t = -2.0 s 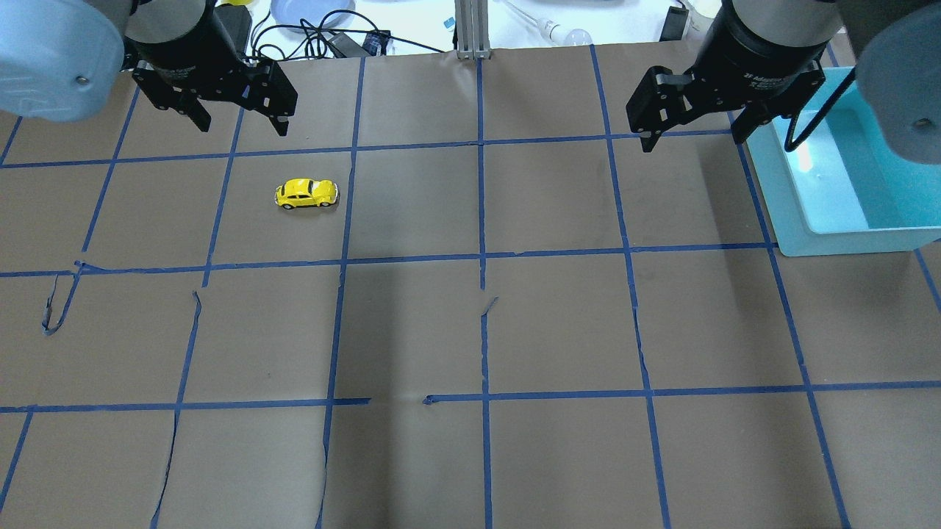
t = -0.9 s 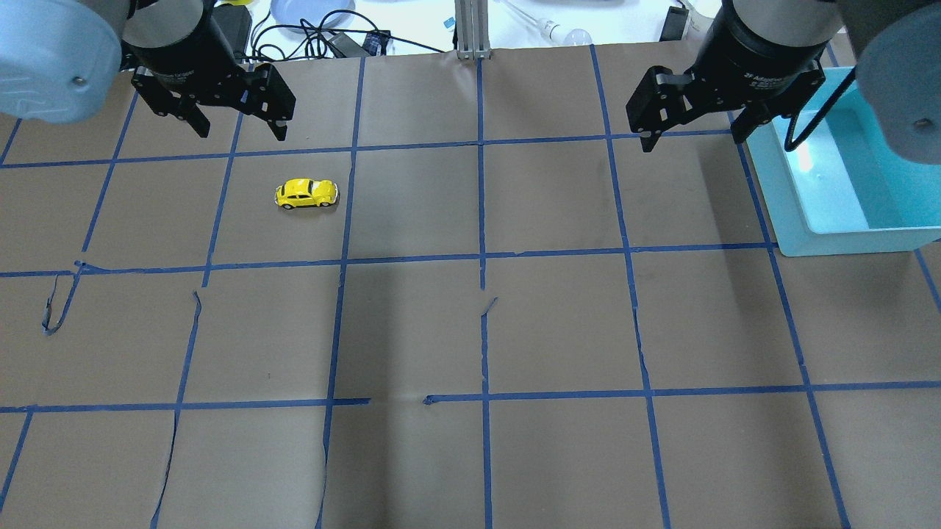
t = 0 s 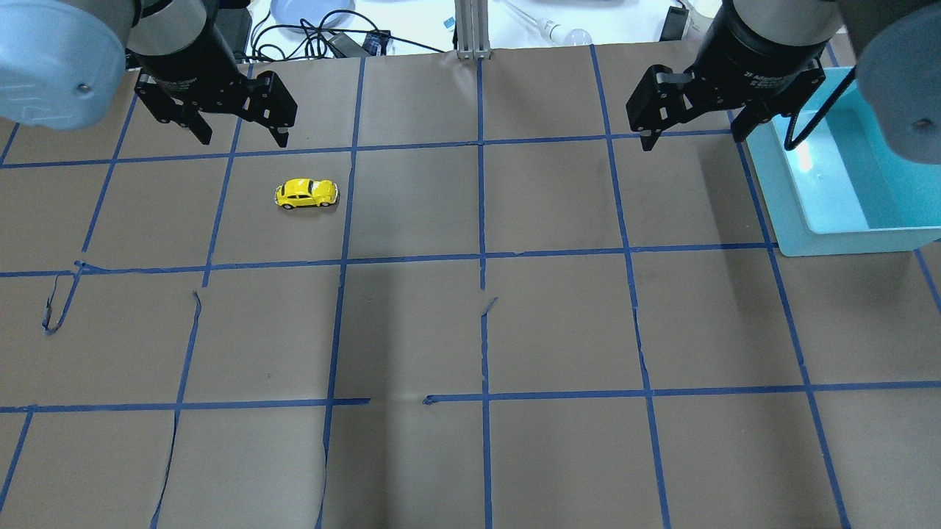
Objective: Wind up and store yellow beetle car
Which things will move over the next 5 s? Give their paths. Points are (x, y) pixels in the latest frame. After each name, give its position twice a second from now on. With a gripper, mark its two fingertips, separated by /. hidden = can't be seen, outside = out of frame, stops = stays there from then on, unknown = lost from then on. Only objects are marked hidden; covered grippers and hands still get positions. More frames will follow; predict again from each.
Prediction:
yellow beetle toy car: (306, 194) (306, 194) (306, 194) (306, 194) (306, 194) (306, 194) (306, 194) (306, 194) (308, 192) (320, 185) (345, 181)
robot's left gripper: (212, 140)/(281, 141) (211, 140)/(280, 141) (210, 142)/(279, 134) (229, 155)/(280, 117) (256, 175)/(278, 130) (299, 187)/(308, 145) (301, 194)/(307, 154) (300, 209)/(307, 171) (300, 204)/(304, 176) (304, 195)/(306, 177) (348, 184)/(347, 165)

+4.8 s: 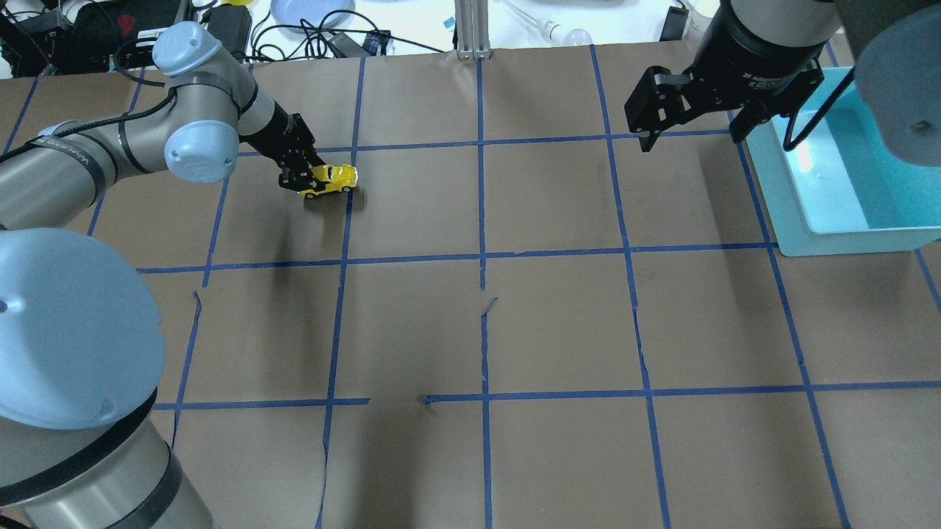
yellow beetle toy car: (326, 181) (363, 181) (358, 189) (322, 191) (286, 193) (251, 194) (283, 194) (412, 197) (595, 207) (715, 215) (715, 215)
robot's left gripper: (320, 188)/(321, 170) (363, 186)/(362, 168) (352, 196)/(353, 177) (322, 196)/(325, 178) (284, 196)/(289, 178) (245, 202)/(250, 183) (228, 194)/(233, 167) (211, 178)/(223, 134) (161, 161)/(199, 122) (125, 126)/(188, 100) (149, 103)/(217, 85)
robot's right gripper: (647, 143)/(730, 135) (647, 143)/(730, 135) (647, 143)/(730, 135) (647, 143)/(730, 135) (647, 143)/(730, 135) (647, 143)/(730, 135) (646, 143)/(730, 135) (647, 144)/(730, 136) (646, 144)/(729, 136) (644, 145)/(725, 133) (636, 181)/(675, 138)

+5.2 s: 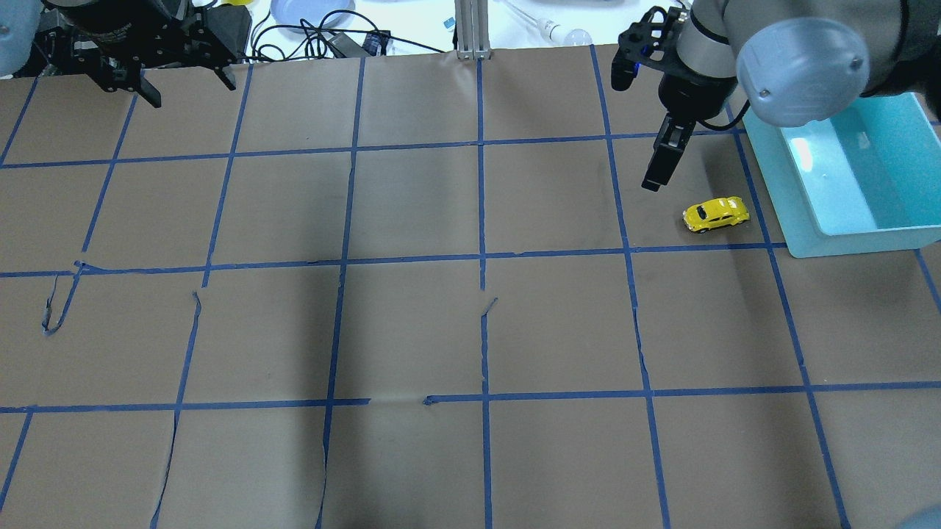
yellow beetle toy car: (715, 215) (715, 215) (715, 215) (715, 215) (716, 215) (732, 192) (770, 134) (827, 126) (834, 159) (834, 184) (834, 188)
robot's left gripper: (163, 103)/(230, 86) (172, 123)/(239, 113) (193, 132)/(261, 127) (196, 141)/(264, 139) (195, 146)/(263, 144) stops
robot's right gripper: (650, 184)/(669, 138) (706, 181)/(690, 137) (737, 196)/(713, 157) (735, 212)/(710, 175) (732, 225)/(707, 191) (733, 204)/(721, 186) (761, 135)/(753, 114) (839, 131)/(830, 110) (844, 164)/(834, 145) (845, 188)/(833, 169) (849, 166)/(833, 122)

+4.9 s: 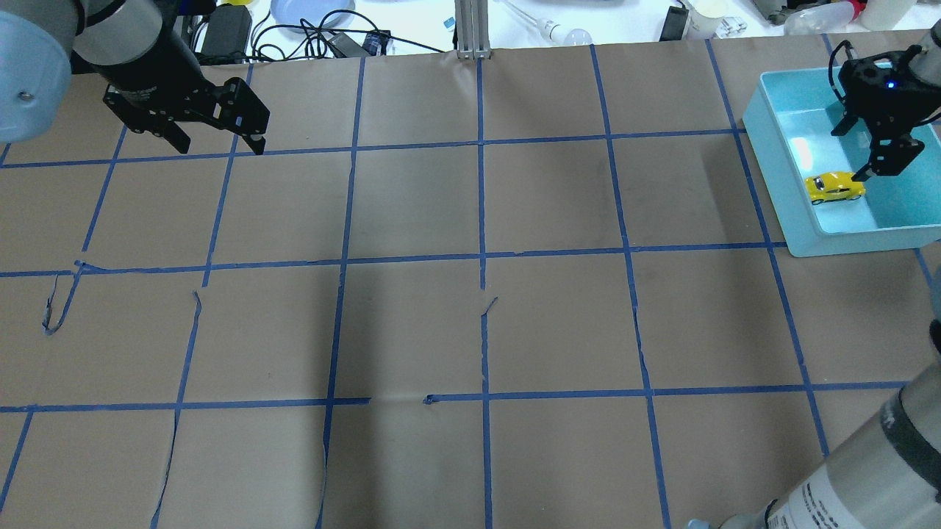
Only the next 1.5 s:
robot's right gripper: (855, 177)/(837, 136) (748, 147)/(754, 101) (612, 148)/(666, 111) (612, 136)/(686, 117)

